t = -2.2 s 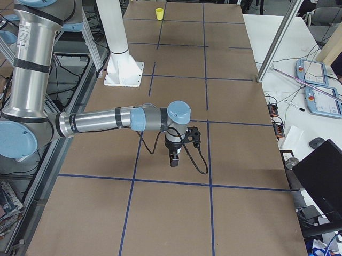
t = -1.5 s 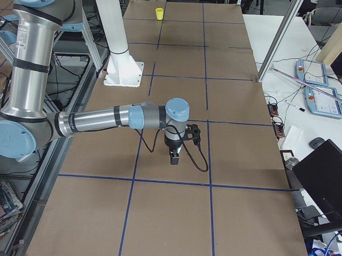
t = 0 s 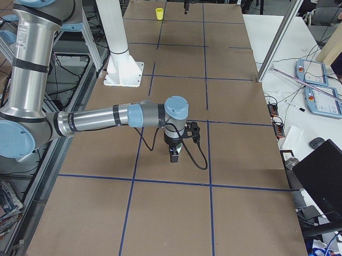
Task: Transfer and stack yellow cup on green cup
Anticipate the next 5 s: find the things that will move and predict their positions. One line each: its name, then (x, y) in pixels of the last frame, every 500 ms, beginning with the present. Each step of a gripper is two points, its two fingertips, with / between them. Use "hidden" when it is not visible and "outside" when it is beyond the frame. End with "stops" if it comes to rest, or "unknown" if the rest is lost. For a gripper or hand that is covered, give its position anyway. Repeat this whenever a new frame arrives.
robot's left gripper: (183, 9)/(184, 14) (177, 12)/(181, 18) (171, 16)/(179, 22) (166, 16)/(174, 20) (159, 14)/(168, 16) (156, 14)/(165, 14) (155, 15)/(164, 15) (155, 15)/(163, 15) (154, 14)/(163, 14) (155, 14)/(163, 13) (156, 8)/(162, 9)
robot's right gripper: (170, 143)/(173, 160) (170, 141)/(173, 158) (171, 135)/(175, 152) (174, 133)/(178, 149) (177, 130)/(182, 146) (178, 127)/(183, 142) stops

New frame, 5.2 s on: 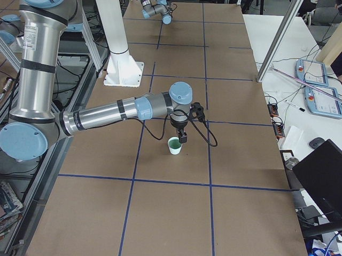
yellow cup: hidden (192, 11) (196, 16) (203, 25) (209, 33) (198, 44) (188, 52) (184, 55) (180, 58) (178, 60) (176, 60)
robot's left gripper: (160, 6)/(167, 7) (179, 8)/(185, 10) (199, 16)/(204, 20) (212, 26)/(216, 30) (209, 34)/(210, 38) (199, 46)/(196, 50) (190, 54)/(184, 58) (188, 56)/(182, 60) (184, 59)/(178, 63) (182, 60)/(176, 64) (181, 60)/(175, 64)
robot's right gripper: (175, 125)/(181, 141) (176, 125)/(182, 141) (179, 125)/(184, 141) (180, 124)/(186, 139) (181, 119)/(187, 134) (187, 106)/(193, 121) (191, 86)/(195, 100) (188, 66)/(190, 79) (186, 57)/(187, 68) (182, 54)/(182, 65) (180, 55)/(181, 67)

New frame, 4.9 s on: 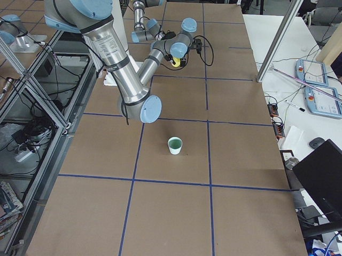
yellow cup: (176, 60) (175, 61) (175, 61) (175, 61) (175, 62) (175, 62) (180, 72) (187, 87) (194, 103) (193, 116) (186, 127)
robot's right gripper: (180, 55)/(181, 66) (179, 56)/(180, 68) (178, 58)/(179, 69) (177, 59)/(177, 68) (177, 64)/(177, 64) (178, 64)/(178, 64) (179, 69)/(179, 69) (186, 80)/(186, 81) (195, 100)/(195, 100) (191, 129)/(191, 129) (179, 138)/(179, 138)

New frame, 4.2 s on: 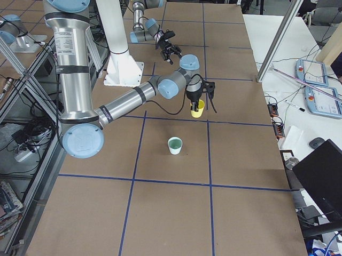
yellow cup: (197, 109) (190, 120) (183, 132) (175, 143) stops
robot's left gripper: (181, 59)/(172, 63) (181, 59)/(172, 64) (180, 59)/(172, 64) (180, 59)/(172, 64) (180, 59)/(172, 63) (186, 58)/(179, 63) (193, 52)/(189, 56) (199, 34)/(196, 37) (204, 13)/(200, 17) outside outside
robot's right gripper: (196, 111)/(196, 111) (184, 136)/(184, 136) (178, 138)/(178, 138) (178, 138)/(177, 140) (177, 132)/(176, 146) (184, 125)/(183, 140) (193, 120)/(193, 135) (195, 123)/(195, 139) (193, 132)/(193, 148) (190, 137)/(191, 153) (189, 138)/(189, 154)

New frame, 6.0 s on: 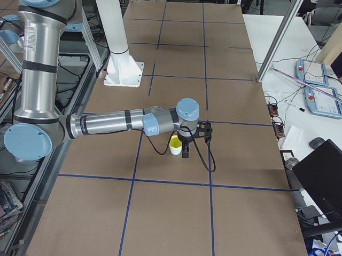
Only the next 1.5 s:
robot's right gripper: (186, 138)/(185, 155) (182, 141)/(182, 157) (178, 148)/(179, 165) (178, 152)/(178, 169)

